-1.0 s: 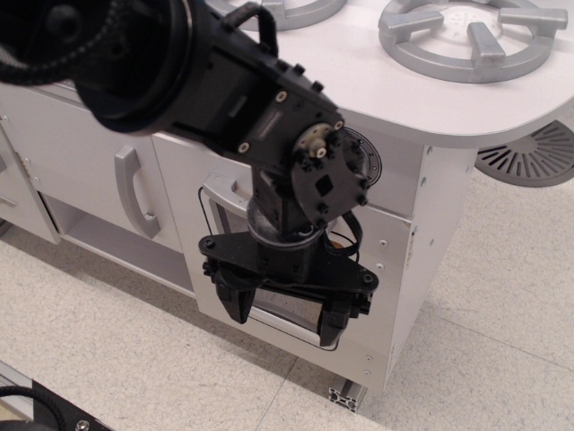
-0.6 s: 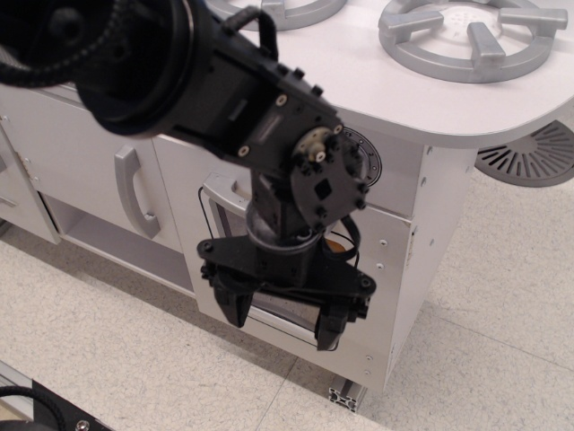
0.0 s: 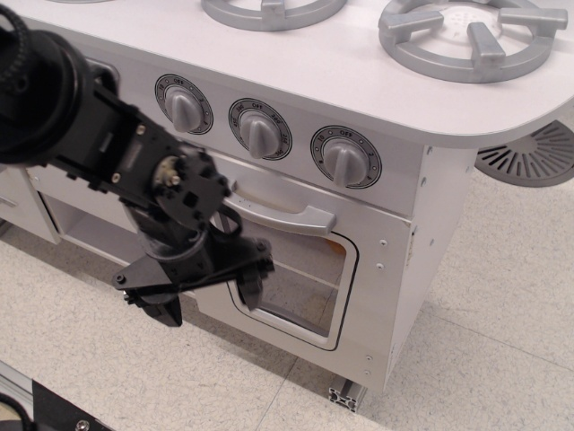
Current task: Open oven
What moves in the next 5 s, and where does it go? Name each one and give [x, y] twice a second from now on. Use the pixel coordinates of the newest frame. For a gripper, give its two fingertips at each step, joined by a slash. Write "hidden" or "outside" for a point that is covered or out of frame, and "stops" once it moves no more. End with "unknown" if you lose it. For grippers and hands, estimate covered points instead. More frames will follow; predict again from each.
white oven door with window: [283, 264] [283, 264] [283, 264] [283, 264] [282, 268] [279, 273] [265, 310] [262, 317] [262, 319] [262, 319] [268, 342]
black robot gripper: [178, 327]/[251, 311] [184, 287]/[241, 250] [198, 250]/[246, 203] [211, 246]/[252, 198] [210, 253]/[252, 206] [201, 255]/[248, 212] [152, 311]/[224, 278] [129, 255]/[207, 233] [140, 225]/[209, 207] [143, 278]/[213, 262] [169, 330]/[244, 304]

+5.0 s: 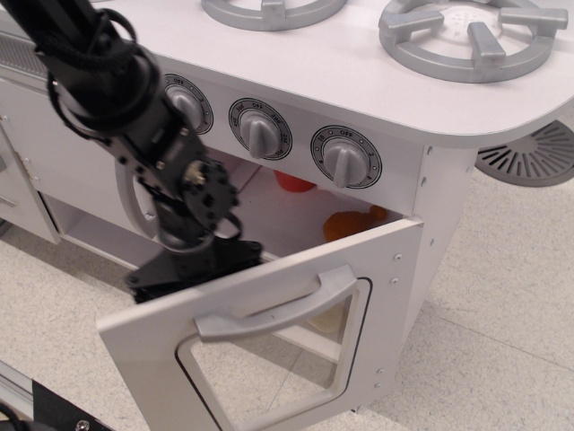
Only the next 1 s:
white oven door with window: [268, 342] [310, 375] [320, 383]
black robot gripper: [169, 330]/[244, 304] [231, 372]/[299, 333] [249, 380]/[312, 332]

